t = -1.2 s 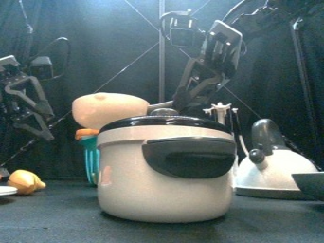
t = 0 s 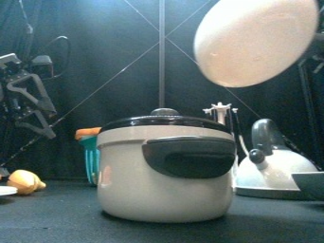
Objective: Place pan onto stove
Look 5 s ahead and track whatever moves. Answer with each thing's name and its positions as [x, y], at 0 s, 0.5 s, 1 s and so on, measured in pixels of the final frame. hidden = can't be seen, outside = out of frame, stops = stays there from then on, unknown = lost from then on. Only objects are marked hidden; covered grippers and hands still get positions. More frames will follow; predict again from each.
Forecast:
cream frying pan: [256, 37] [307, 107] hidden hidden hidden hidden hidden hidden hidden hidden hidden

